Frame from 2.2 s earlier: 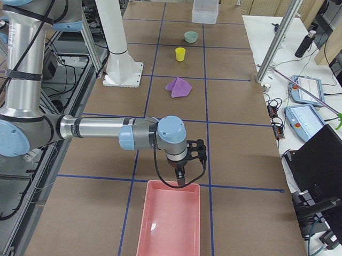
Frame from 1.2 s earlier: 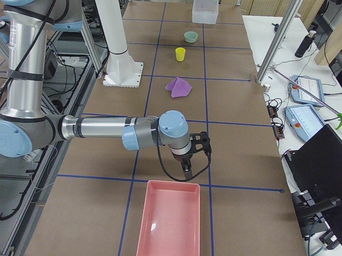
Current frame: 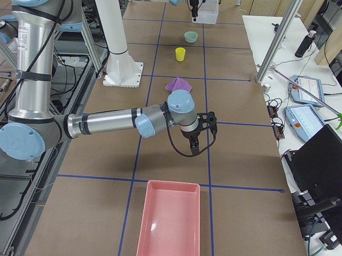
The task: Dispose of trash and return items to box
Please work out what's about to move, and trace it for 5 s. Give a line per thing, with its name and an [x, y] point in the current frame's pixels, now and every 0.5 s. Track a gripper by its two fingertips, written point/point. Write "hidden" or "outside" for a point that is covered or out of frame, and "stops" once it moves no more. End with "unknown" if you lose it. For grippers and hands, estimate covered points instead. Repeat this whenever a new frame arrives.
mint green bowl: [191, 37] [191, 37] [192, 32] [197, 19] [203, 7] [206, 1] [208, 2] [205, 9] [203, 13] hidden hidden
robot's left gripper: [196, 21]/[194, 26] [196, 32]/[195, 36] [195, 36]/[194, 37] [198, 27]/[198, 27] [204, 5]/[204, 6] outside [208, 2]/[208, 2] [205, 8]/[205, 8] [204, 10]/[204, 10] [204, 9]/[204, 11] [206, 2]/[205, 7]

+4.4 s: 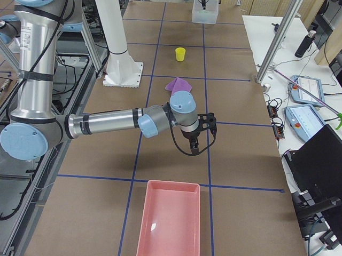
yellow cup: [180, 54] [180, 54] [180, 54] [180, 54] [180, 54] [180, 54] [180, 54] [182, 51] [186, 44] [197, 27] [207, 9]
robot's left gripper: [204, 9]/[204, 11] [206, 3]/[205, 8] outside [200, 4]/[198, 7] [192, 27]/[191, 31] [184, 43]/[182, 47] [183, 50]/[182, 53] [183, 50]/[183, 50] [187, 41]/[187, 41] [201, 21]/[201, 21] [210, 1]/[210, 1]

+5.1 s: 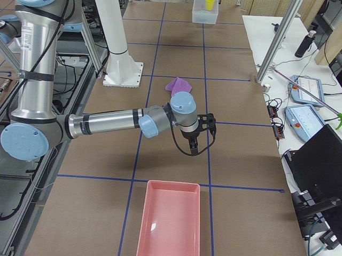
yellow cup: [209, 4] [208, 5] [206, 7] [206, 9] stops
robot's left gripper: outside outside [206, 6]/[206, 6] [206, 8]/[206, 9] [209, 2]/[208, 6] outside outside stops
robot's right gripper: [194, 136]/[196, 153] [194, 136]/[196, 153] [194, 137]/[197, 153] [194, 137]/[197, 153] [195, 136]/[197, 152] [196, 121]/[197, 137] [197, 103]/[196, 117] [192, 81]/[190, 92] [178, 72]/[175, 80] [177, 75]/[175, 82] [177, 79]/[176, 82]

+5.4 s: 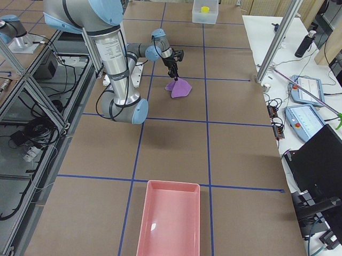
purple cloth: [179, 87] [181, 86] [183, 87] [186, 93] [189, 105] [186, 154] [184, 194] [183, 200] [183, 206] [180, 208] [173, 206]
robot's right gripper: [178, 79]/[177, 82] [178, 79]/[178, 80] [185, 75]/[185, 75] [191, 76]/[191, 76] [192, 95]/[192, 96] [191, 138]/[191, 138] [190, 191]/[190, 191] [184, 210]/[184, 211] [183, 203]/[183, 203] [180, 195]/[180, 196] [171, 199]/[171, 199]

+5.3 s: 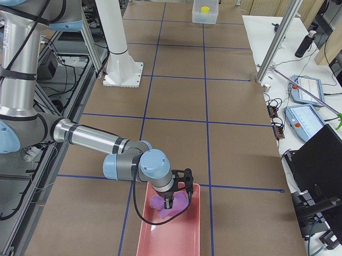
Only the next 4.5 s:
purple cloth: [170, 204] [171, 208] [173, 211] stops
robot's right gripper: [172, 198]/[172, 199] [175, 201]/[175, 203] [182, 192]/[184, 205] [182, 173]/[185, 192] [175, 174]/[177, 193] [174, 173]/[176, 192] [177, 168]/[179, 187] [177, 167]/[179, 186] stops

